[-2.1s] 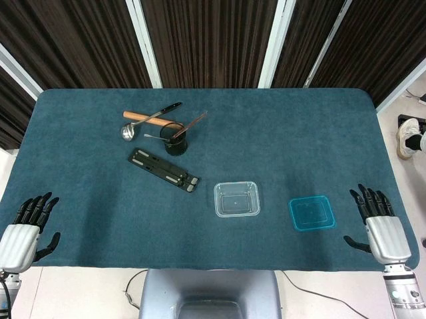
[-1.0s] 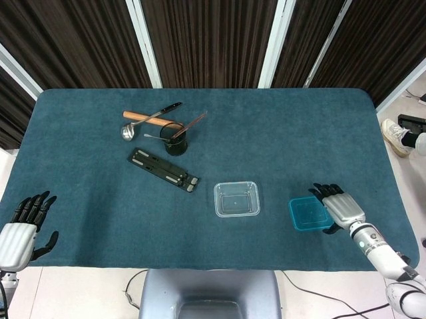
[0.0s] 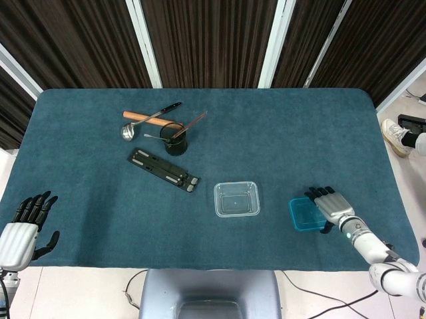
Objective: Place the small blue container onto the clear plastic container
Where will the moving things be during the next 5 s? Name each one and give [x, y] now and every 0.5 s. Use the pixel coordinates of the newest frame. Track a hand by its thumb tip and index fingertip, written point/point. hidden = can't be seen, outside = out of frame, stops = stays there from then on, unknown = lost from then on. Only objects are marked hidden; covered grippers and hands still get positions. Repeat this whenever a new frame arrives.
small blue container lid: [311, 213] [311, 213] [312, 213] [312, 212] [312, 211] [312, 212] [310, 211] [308, 204] [294, 196] [263, 193] [245, 194]
right robot hand: [321, 232]/[305, 193] [319, 231]/[303, 193] [317, 231]/[302, 193] [317, 231]/[302, 193] [317, 231]/[302, 193] [317, 231]/[302, 194] [316, 230]/[301, 193] [313, 223]/[300, 186] [297, 215]/[286, 175] [267, 212]/[255, 172] [251, 213]/[239, 174]

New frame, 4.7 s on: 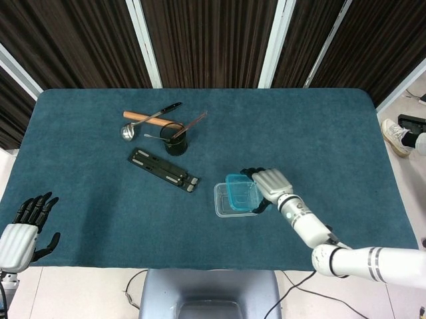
small blue container lid: [248, 193] [243, 195] [239, 198] [236, 199] [233, 200] stops
right robot hand: [253, 211]/[241, 172] [249, 214]/[237, 175] [245, 216]/[233, 178] [242, 216]/[230, 178] [239, 217]/[228, 179] [237, 218]/[225, 180] [237, 219]/[224, 182] [238, 219]/[222, 182] [238, 219]/[222, 182] [239, 219]/[223, 182] [241, 218]/[224, 179]

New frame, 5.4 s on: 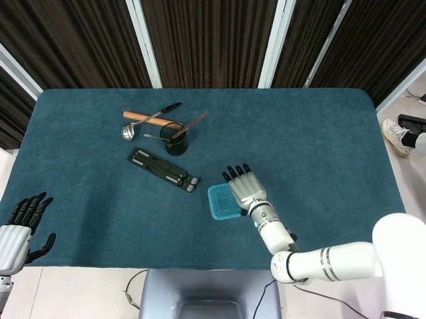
right robot hand: [242, 214]/[224, 173] [229, 216]/[214, 182] [226, 216]/[211, 183] [226, 215]/[211, 183] [227, 214]/[212, 182] [227, 214]/[213, 182] [227, 213]/[213, 181] [227, 213]/[213, 181] [227, 213]/[213, 181] [227, 213]/[213, 181] [230, 210]/[216, 177]

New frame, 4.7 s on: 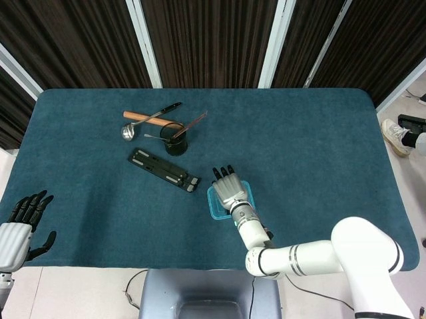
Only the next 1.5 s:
right robot hand: [228, 213]/[213, 181] [232, 207]/[218, 173] [260, 203]/[240, 159] [319, 226]/[315, 182]

